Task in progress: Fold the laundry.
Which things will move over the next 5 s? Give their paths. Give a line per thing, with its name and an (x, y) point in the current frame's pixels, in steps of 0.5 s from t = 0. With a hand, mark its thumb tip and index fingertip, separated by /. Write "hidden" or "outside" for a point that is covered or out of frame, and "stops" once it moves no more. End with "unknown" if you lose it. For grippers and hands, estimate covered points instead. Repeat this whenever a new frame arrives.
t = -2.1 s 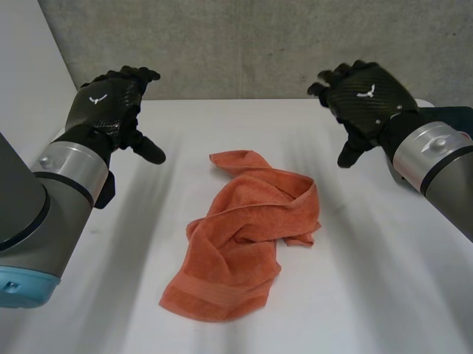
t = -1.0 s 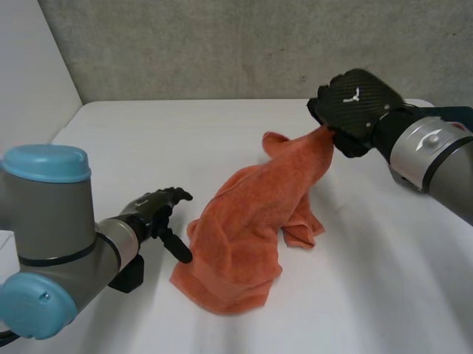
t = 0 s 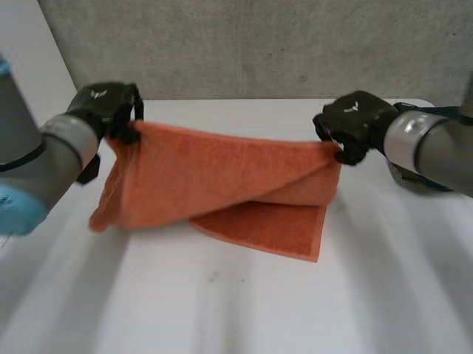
orange towel: (220, 185) (270, 104) (275, 202) (270, 188) (251, 172) (220, 159) (238, 181) (249, 139) (241, 117) (247, 146) (256, 170)
left robot hand: (137, 137)/(140, 118) (134, 63)/(136, 43) (148, 167)/(152, 151) (149, 125)/(151, 110) (160, 93)/(162, 79) (125, 76)/(124, 63) (107, 127)/(108, 115) (106, 73)/(108, 60) (115, 84)/(116, 69) (122, 149)/(124, 133) (121, 173)/(124, 159)
right robot hand: (337, 156)/(325, 139) (314, 103)/(302, 76) (336, 227)/(307, 167) (363, 242)/(348, 190) (326, 254)/(317, 201) (363, 221)/(360, 193) (409, 175)/(405, 161) (407, 63)/(401, 57) (373, 85)/(365, 77) (361, 182)/(352, 160) (366, 230)/(359, 202)

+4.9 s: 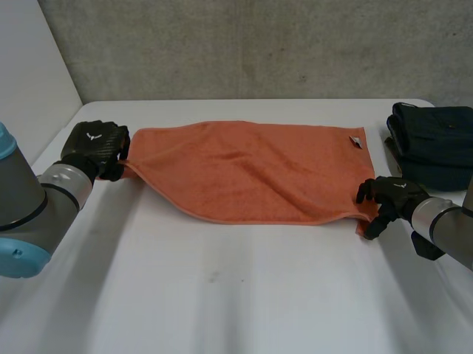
orange towel: (256, 170) (254, 194) (254, 217) (260, 192) (260, 191) (264, 192) (277, 197) (260, 201) (242, 204) stops
left robot hand: (121, 172)/(123, 159) (107, 218)/(116, 203) (100, 246)/(115, 227) (132, 171)/(141, 143) (136, 179)/(151, 122) (128, 199)/(140, 136) (119, 194)/(130, 127) (114, 193)/(126, 124) (164, 208)/(184, 142) (199, 217)/(222, 155) (177, 213)/(192, 152)
right robot hand: (367, 236)/(359, 202) (389, 236)/(381, 220) (410, 231)/(397, 217) (379, 167)/(368, 140) (385, 166)/(376, 115) (407, 218)/(401, 197) (398, 181)/(384, 158) (268, 171)/(238, 131) (247, 222)/(219, 171) (303, 239)/(282, 188) (305, 240)/(284, 195)

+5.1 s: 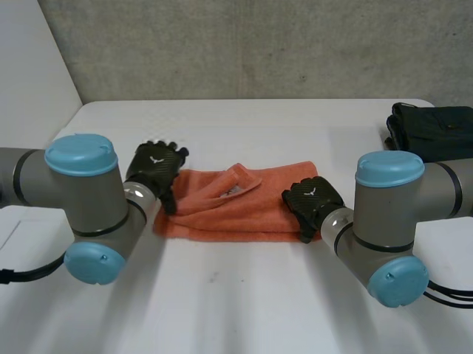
orange towel: (242, 204) (241, 204) (251, 206) (268, 212) (249, 212) (247, 215) (246, 215) (244, 215) (242, 209) (298, 158) (361, 125)
left robot hand: (172, 212)/(186, 152) (182, 208)/(196, 147) (152, 199)/(161, 138) (147, 198)/(159, 130) (202, 204)/(219, 136) (229, 205)/(254, 136) (217, 196)/(247, 125) (204, 188)/(239, 114) stops
right robot hand: (305, 240)/(285, 196) (308, 240)/(289, 196) (324, 223)/(305, 185) (321, 201)/(302, 173) (264, 222)/(245, 176) (285, 228)/(268, 169) (278, 245)/(259, 185) (270, 262)/(250, 201) (261, 243)/(243, 193) (312, 170)/(297, 136) outside

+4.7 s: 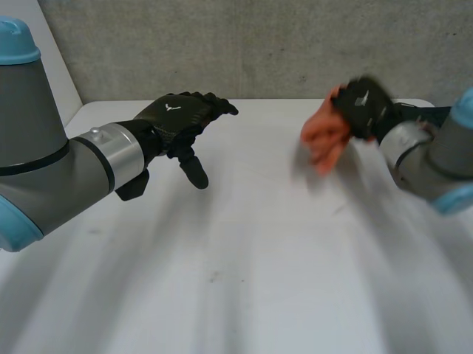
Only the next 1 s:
orange towel: (336, 127) (378, 124) (419, 122)
robot's right hand: (359, 120) (471, 52) outside

